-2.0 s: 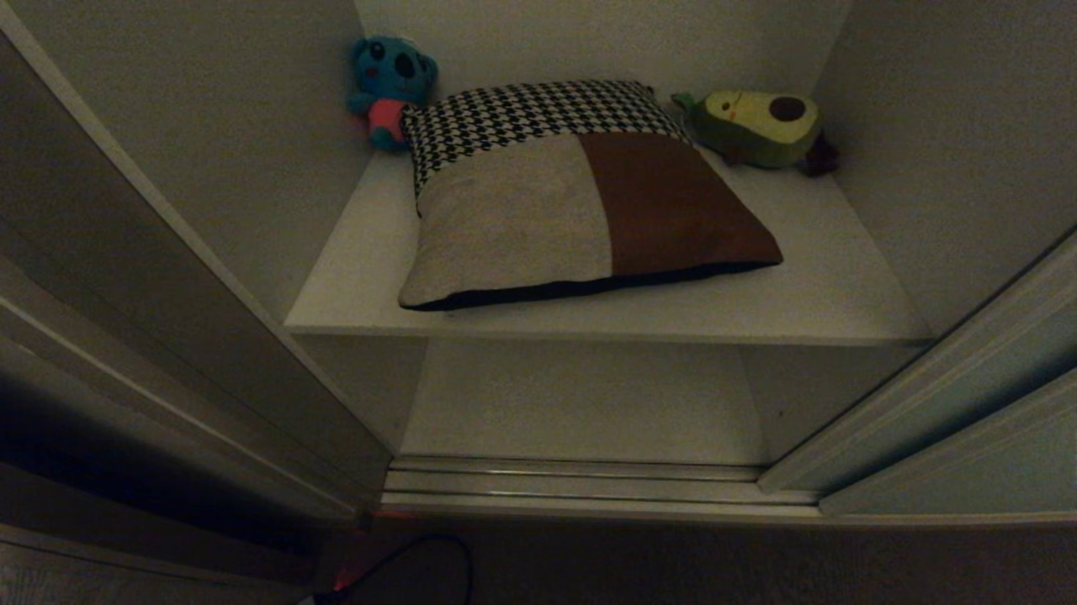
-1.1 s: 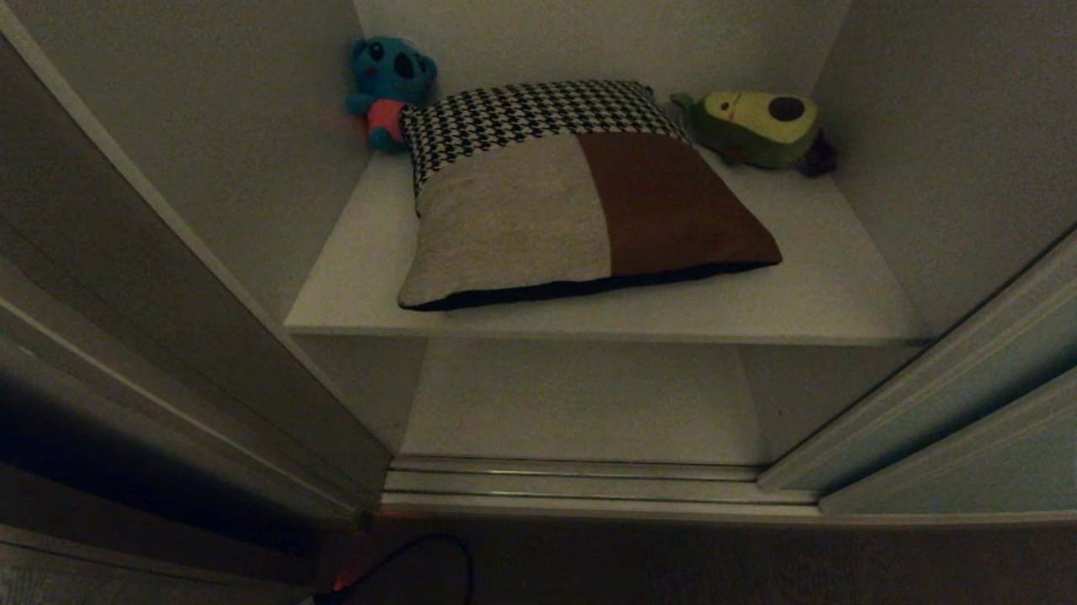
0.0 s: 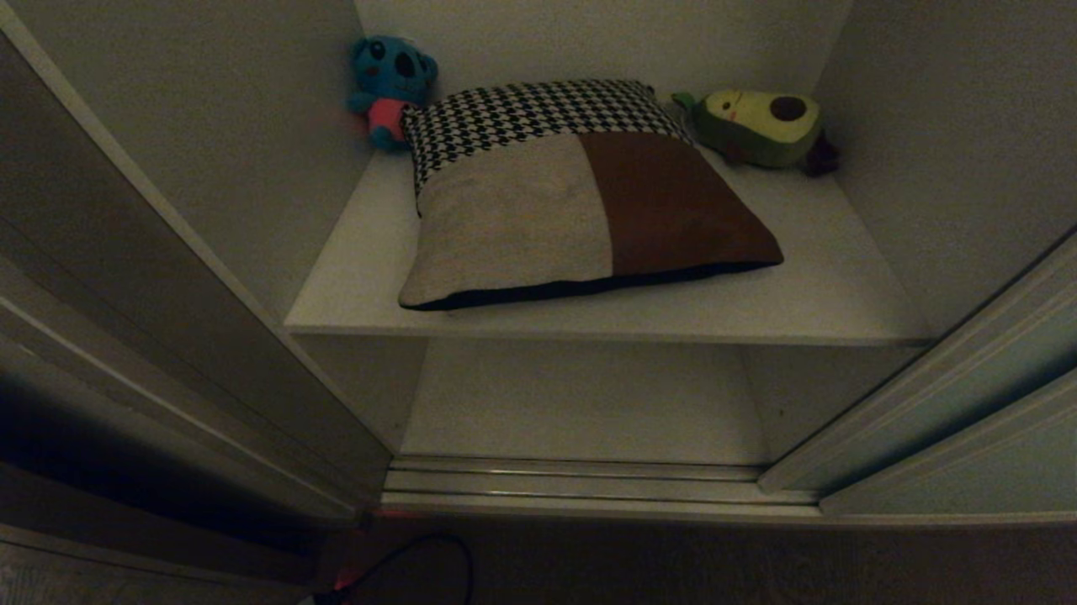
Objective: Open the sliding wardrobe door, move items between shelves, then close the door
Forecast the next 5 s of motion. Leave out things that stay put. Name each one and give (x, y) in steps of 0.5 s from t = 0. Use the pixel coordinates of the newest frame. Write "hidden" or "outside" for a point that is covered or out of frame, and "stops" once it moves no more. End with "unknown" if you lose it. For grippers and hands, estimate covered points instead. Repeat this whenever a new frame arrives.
frosted sliding wardrobe door: (991, 464) (991, 464) (991, 464) (991, 464) (991, 464) (990, 463) (984, 457) (973, 445) (963, 427) (955, 410) (952, 402)

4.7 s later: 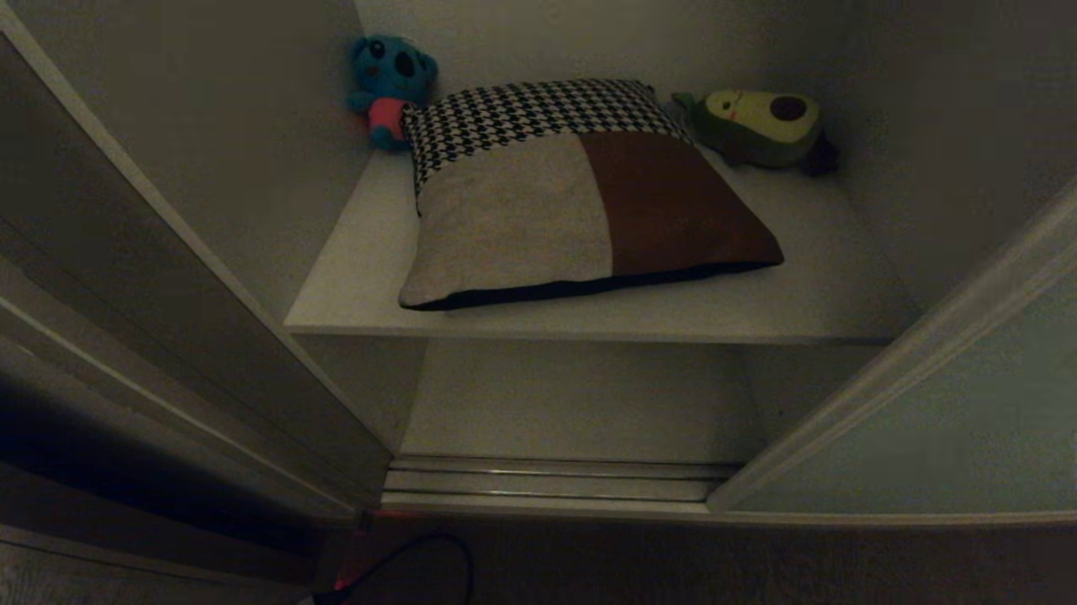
frosted sliding wardrobe door: (952, 403) (952, 401) (951, 398) (951, 398) (951, 398) (951, 398) (949, 393) (948, 388) (940, 366) (922, 321) (902, 292)
robot's right gripper: outside outside outside outside outside outside outside outside outside (1066, 77) outside

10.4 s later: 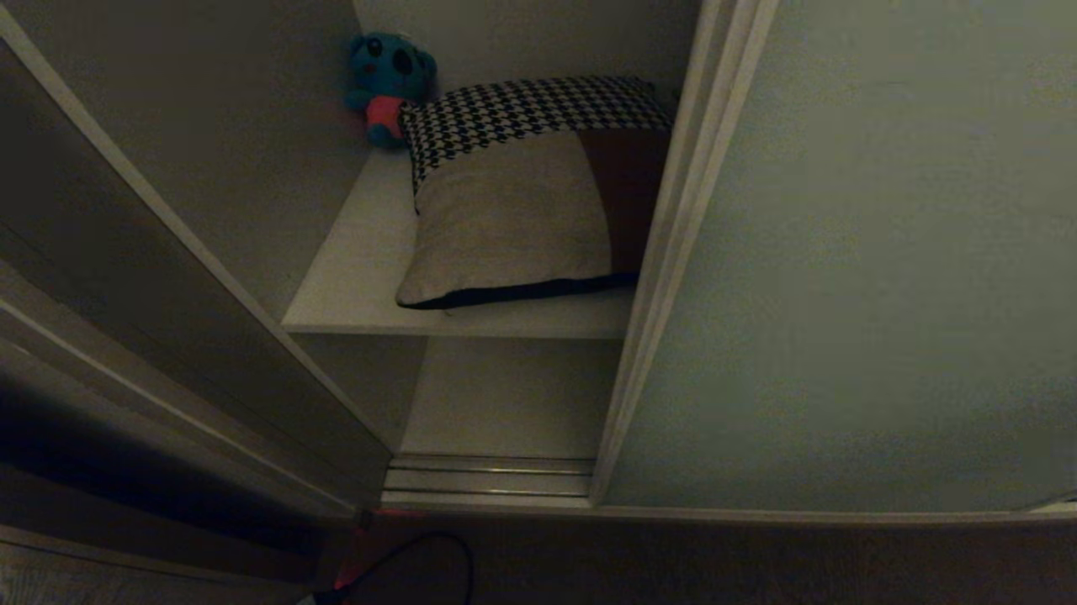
frosted sliding wardrobe door: (860, 269) (860, 269) (854, 267) (848, 265) (841, 262) (838, 261) (838, 261) (838, 261) (835, 260) (818, 256) (770, 248)

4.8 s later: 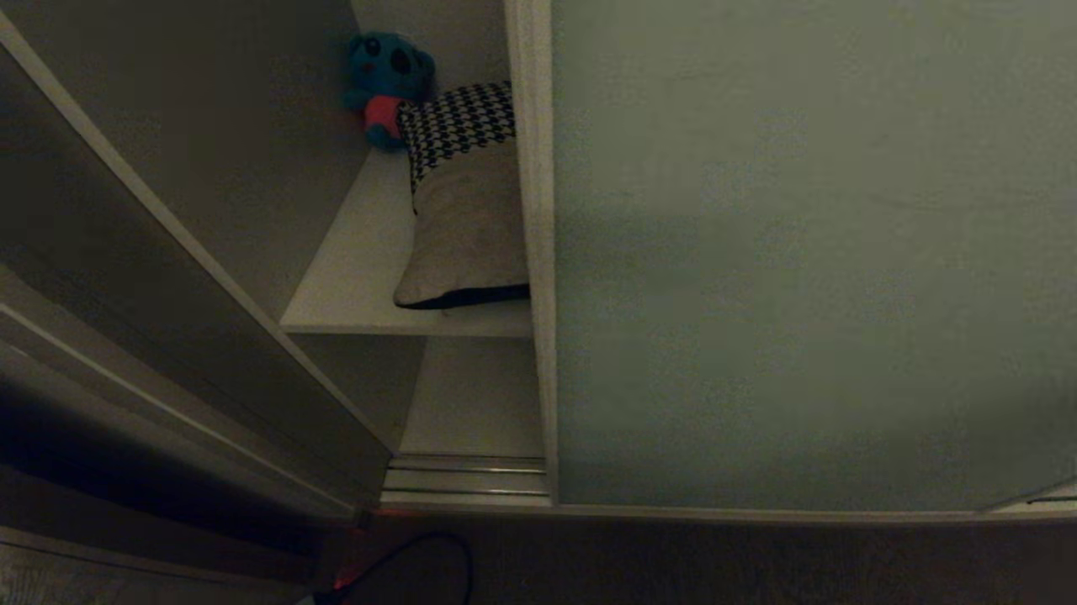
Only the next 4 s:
frosted sliding wardrobe door: (801, 252) (724, 241) (646, 230) (594, 229) (563, 232) stops

